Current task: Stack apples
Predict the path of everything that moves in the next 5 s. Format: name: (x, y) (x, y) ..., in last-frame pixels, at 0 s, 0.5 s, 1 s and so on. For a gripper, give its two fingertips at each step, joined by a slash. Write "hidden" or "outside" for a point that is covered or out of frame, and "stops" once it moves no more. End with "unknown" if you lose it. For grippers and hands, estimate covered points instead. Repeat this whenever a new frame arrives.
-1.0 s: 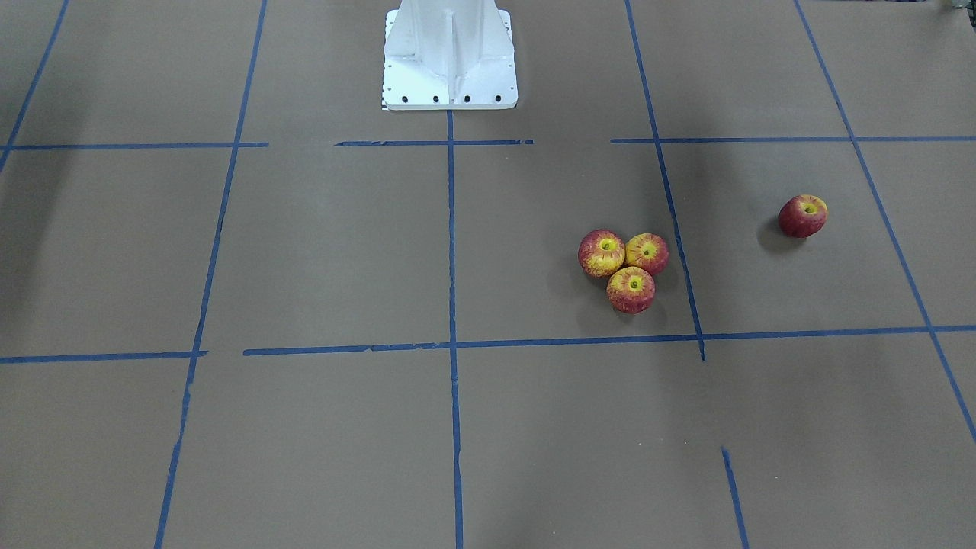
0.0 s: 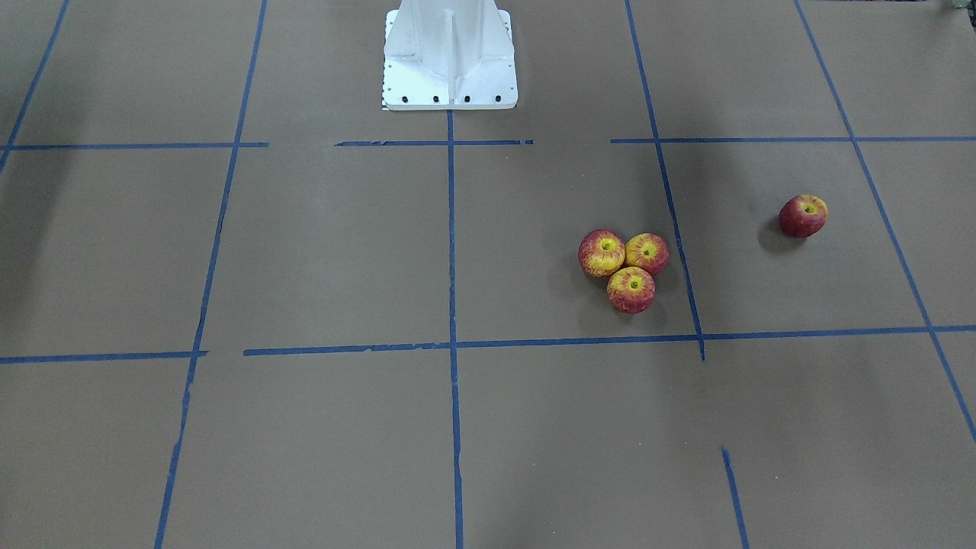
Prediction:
red apple: (802, 215) (802, 215) (802, 215) (802, 215) (802, 215) (802, 215) (787, 214) (753, 212) (718, 211) (690, 224) (664, 239)
robot's left gripper: outside (945, 224)/(891, 210) (864, 235)/(813, 229) (856, 224)/(806, 222) (832, 219)/(783, 220) (820, 215)/(773, 217) (818, 213)/(775, 215) (789, 210)/(753, 208) (730, 209)/(696, 204) (675, 237)/(637, 235) (663, 252)/(624, 253)

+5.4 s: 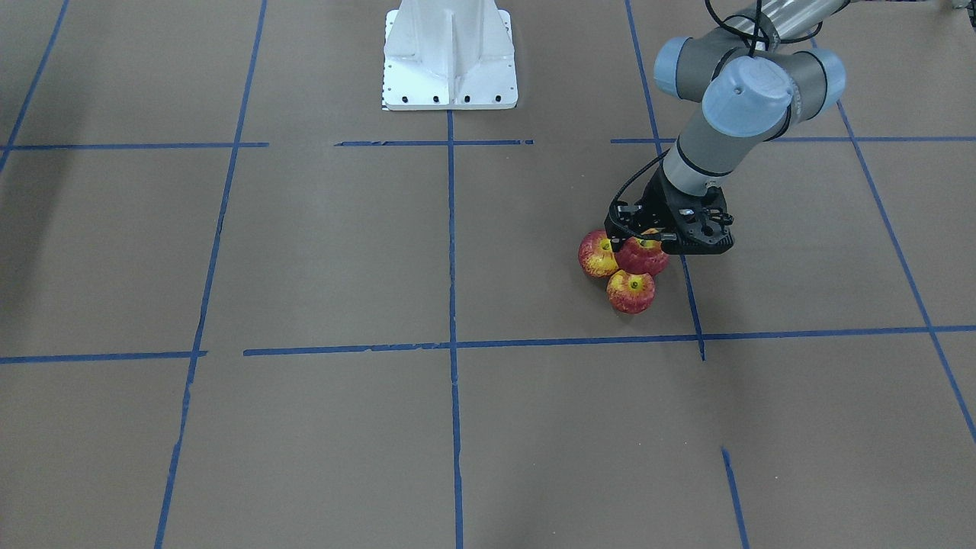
robot's left gripper: (654, 248)/(615, 248) (650, 245)/(612, 245) (655, 243)/(607, 243) (662, 234)/(610, 233) (769, 216)/(708, 210) (926, 216)/(861, 202) outside outside stops

